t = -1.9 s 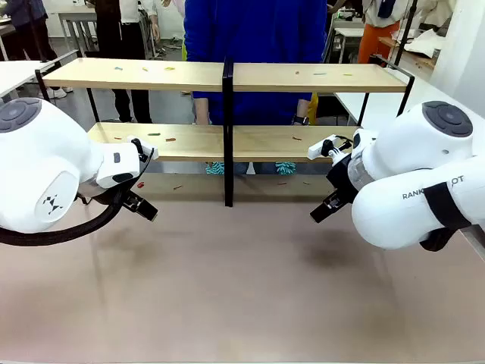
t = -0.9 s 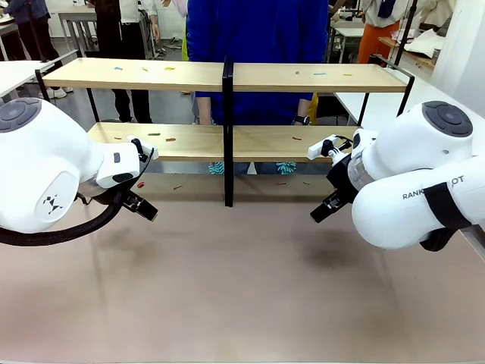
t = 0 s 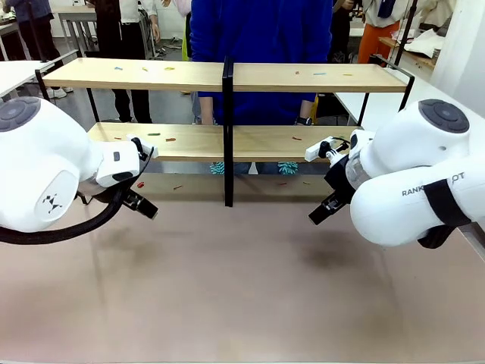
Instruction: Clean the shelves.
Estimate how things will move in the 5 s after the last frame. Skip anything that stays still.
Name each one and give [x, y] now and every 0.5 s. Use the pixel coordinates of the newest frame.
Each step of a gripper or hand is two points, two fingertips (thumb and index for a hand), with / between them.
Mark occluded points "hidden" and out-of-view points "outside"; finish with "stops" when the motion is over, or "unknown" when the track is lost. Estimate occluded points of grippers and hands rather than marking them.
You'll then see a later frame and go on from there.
turquoise microfiber duster: [218, 148] [218, 148] [223, 144] [264, 64] [267, 8] hidden hidden [196, 0] [186, 2] [185, 15] [187, 22]
hand on the left: [216, 149]/[213, 157] [216, 149]/[213, 157] [220, 140]/[217, 149] [253, 58]/[258, 69] [256, 5]/[265, 10] outside outside [184, 0]/[207, 0] [185, 5]/[209, 1] [191, 15]/[214, 11] [194, 19]/[216, 16]
robot's left gripper: [153, 218]/[126, 201] [112, 93]/[74, 69] [103, 85]/[64, 61] [89, 60]/[41, 53] [86, 60]/[31, 56] stops
robot's right gripper: [336, 202]/[312, 220] [389, 95]/[355, 122] [394, 91]/[360, 116] [417, 60]/[367, 68] [418, 69]/[368, 75] [419, 68]/[369, 75] [438, 63]/[390, 64] [451, 69]/[407, 69] [437, 79]/[393, 78] [424, 73]/[376, 70] [424, 73]/[377, 70]

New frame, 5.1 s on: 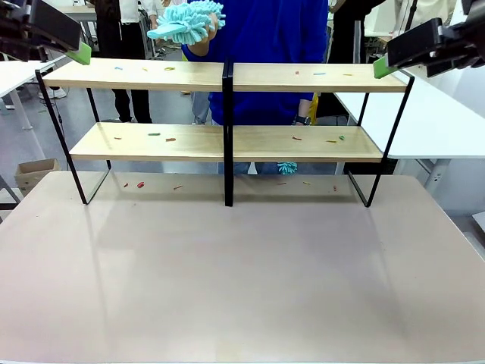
turquoise microfiber duster: [288, 149] [288, 149] [288, 149] [288, 149] [288, 149] [288, 149] [288, 149] [289, 149] [291, 150] [293, 152] [296, 155]
hand on the left: [194, 20]/[217, 17] [195, 14]/[217, 10] [195, 12]/[218, 8] [196, 13]/[218, 8] [196, 13]/[219, 7] [197, 12]/[220, 6] [196, 11]/[219, 7] [197, 13]/[219, 8] [198, 14]/[220, 9] [200, 15]/[222, 11] [205, 70]/[217, 70]
hand on the right: [290, 148]/[293, 156] [290, 148]/[293, 156] [290, 148]/[293, 156] [290, 148]/[293, 156] [290, 148]/[293, 156] [290, 148]/[293, 156] [290, 148]/[293, 156] [292, 148]/[295, 157] [294, 150]/[297, 158] [297, 152]/[301, 159] [300, 157]/[304, 165]
robot's left gripper: [87, 59]/[31, 55] [87, 59]/[31, 55] [88, 61]/[33, 57] [111, 40]/[91, 61] [111, 18]/[105, 65] outside/[139, 56] outside/[179, 44] outside/[182, 47] [185, 20]/[184, 33] [186, 26]/[186, 36] [169, 26]/[168, 32]

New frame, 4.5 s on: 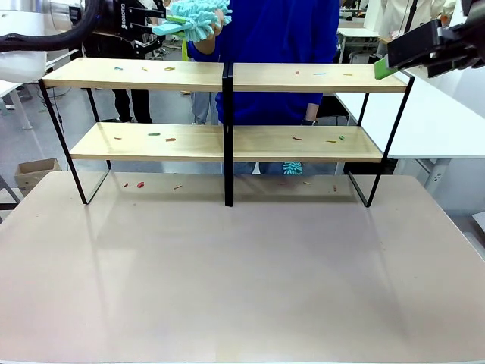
turquoise microfiber duster: [192, 19] hidden hidden hidden hidden hidden hidden [58, 149] [101, 174] [125, 190] [76, 171]
turquoise microfiber duster: [293, 152] [296, 155] [299, 158] [301, 161] [295, 161] [268, 159] [273, 140] [277, 102] [292, 105] [307, 109] [325, 113]
hand on the left: [200, 15]/[222, 11] [205, 70]/[217, 70] [209, 126]/[211, 129] [215, 170]/[209, 176] [229, 166]/[223, 174] [253, 150]/[248, 159] [252, 116]/[246, 123] [260, 87]/[256, 96] [285, 82]/[278, 90] [307, 78]/[299, 86] [320, 82]/[315, 94]
hand on the right: [297, 152]/[301, 159] [300, 157]/[304, 165] [302, 161]/[307, 170] [303, 166]/[308, 174] [292, 165]/[302, 172] [289, 153]/[291, 160] [302, 146]/[304, 155] [321, 143]/[324, 152] [318, 142]/[321, 152] stops
robot's left gripper: [186, 26]/[186, 36] [169, 26]/[168, 32] outside outside outside outside outside outside [10, 242]/[10, 242] [95, 223]/[92, 224] outside

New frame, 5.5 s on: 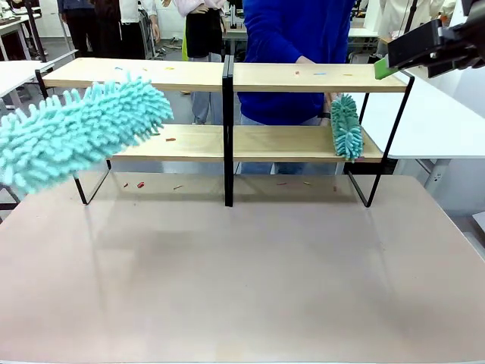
turquoise microfiber duster: [27, 153] [83, 76] [150, 42] [203, 32] [249, 29] [263, 55] [278, 63] [301, 67] [322, 73] hidden hidden
turquoise microfiber duster: [343, 118] [358, 129] [351, 127] [294, 105] [234, 148] [218, 155] hidden hidden [214, 143] [196, 130] [174, 114]
small orange-red scrap: [171, 140] [171, 140] [171, 140] [171, 140] [171, 140] [171, 140] [171, 140] [171, 140] [171, 140] [164, 139] [156, 139]
hand on the left: [333, 86]/[331, 101] [339, 82]/[337, 94] [323, 88]/[327, 107] [276, 96]/[271, 105] [236, 124]/[230, 133] [218, 146]/[214, 155] [219, 167]/[214, 174] [215, 159]/[210, 166] [209, 126]/[204, 132] [193, 103]/[187, 110] [176, 84]/[167, 90]
hand on the right: [316, 141]/[319, 151] [317, 140]/[320, 150] [318, 140]/[321, 150] [323, 141]/[326, 151] [319, 145]/[322, 155] [307, 154]/[309, 163] [305, 168]/[309, 174] [304, 163]/[306, 171] [299, 150]/[302, 159] stops
robot's left gripper: outside [52, 106]/[51, 113] [129, 58]/[126, 68] [186, 47]/[181, 56] [251, 43]/[245, 47] [267, 70]/[261, 73] [280, 75]/[274, 78] [309, 80]/[302, 83] [311, 79]/[305, 84] [258, 58]/[254, 64] outside

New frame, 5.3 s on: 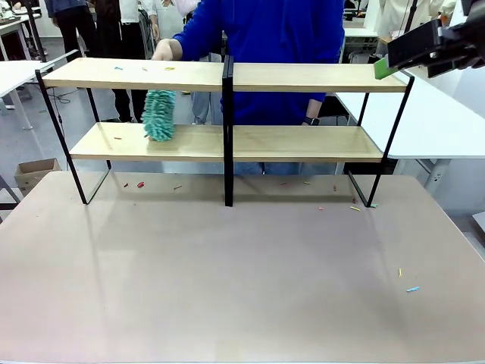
turquoise microfiber duster: hidden hidden [0, 11] [0, 13] [9, 28] [52, 102] [95, 176] [105, 225] [135, 232] [165, 218] [173, 211]
turquoise microfiber duster: [160, 105] [120, 114] [78, 155] [116, 140] [162, 115] hidden hidden hidden [239, 150] [264, 142] [269, 151]
small orange-red scrap: [152, 139] [88, 153] [84, 204] [86, 215] [86, 215] hidden hidden hidden hidden hidden hidden
small green scrap: [147, 135] hidden [86, 221] [86, 221] [86, 221] hidden hidden hidden hidden [86, 221] hidden
hand on the left: [165, 72]/[155, 79] [137, 82]/[123, 90] [105, 118]/[88, 117] [133, 115]/[115, 115] [170, 109]/[154, 112] [188, 134]/[176, 138] [206, 158]/[199, 163] [217, 166]/[211, 172] [224, 121]/[219, 127] [256, 115]/[249, 122] [269, 121]/[262, 126]
hand on the right: [301, 148]/[304, 157] [301, 148]/[304, 158] [302, 146]/[305, 155] [300, 146]/[304, 155] [299, 148]/[302, 157] [302, 156]/[305, 164] [304, 164]/[308, 172] [302, 165]/[302, 172] [302, 150]/[305, 159] [311, 144]/[314, 154] [315, 144]/[318, 154]
robot's left gripper: outside outside outside outside outside outside [43, 270]/[40, 270] [69, 254]/[66, 253] [102, 261]/[99, 260] [144, 247]/[139, 246] [151, 247]/[147, 247]

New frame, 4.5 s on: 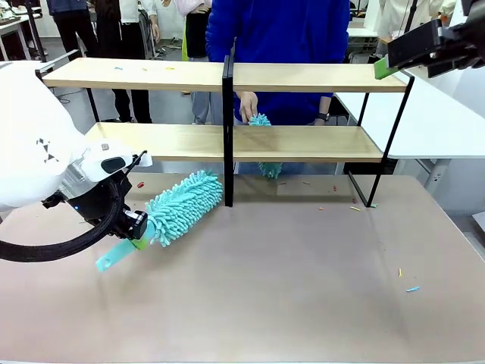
turquoise microfiber duster: [165, 218] [173, 211] [174, 206] [159, 207] [139, 202] [125, 204] [113, 208] [98, 216] [82, 227] [75, 205] [51, 217]
turquoise microfiber duster: [264, 142] [269, 151] [277, 158] [309, 160] [334, 162] [330, 155] [320, 146] [285, 147] [233, 153] hidden hidden
small pink-red scrap: [282, 184] [282, 184] [287, 183] hidden hidden hidden [369, 185] stops
small pale yellow scrap: [306, 183] [306, 183] [306, 183] hidden hidden hidden [383, 177] stops
hand on the left: [256, 115]/[249, 122] [269, 121]/[262, 126] [284, 125]/[277, 130] [307, 125]/[301, 130] [323, 125]/[316, 130] [315, 124]/[308, 129] [302, 123]/[295, 128] [273, 129]/[267, 135] [233, 141]/[228, 149] [227, 158]/[222, 168] [226, 164]/[221, 173]
hand on the right: [311, 144]/[314, 154] [315, 144]/[318, 154] [318, 143]/[321, 153] [321, 143]/[324, 153] [322, 143]/[325, 152] [322, 143]/[325, 153] [323, 144]/[326, 154] [319, 149]/[320, 158] [311, 157]/[311, 165] [312, 167]/[315, 174] [312, 170]/[317, 176]
robot's left gripper: [144, 247]/[139, 246] [151, 247]/[147, 247] [166, 236]/[161, 236] [152, 240]/[147, 240] [134, 233]/[129, 234] [133, 227]/[128, 229] [128, 231]/[123, 233] [98, 251]/[92, 253] [82, 260]/[75, 261] [66, 234]/[59, 236] [22, 240]/[17, 241]

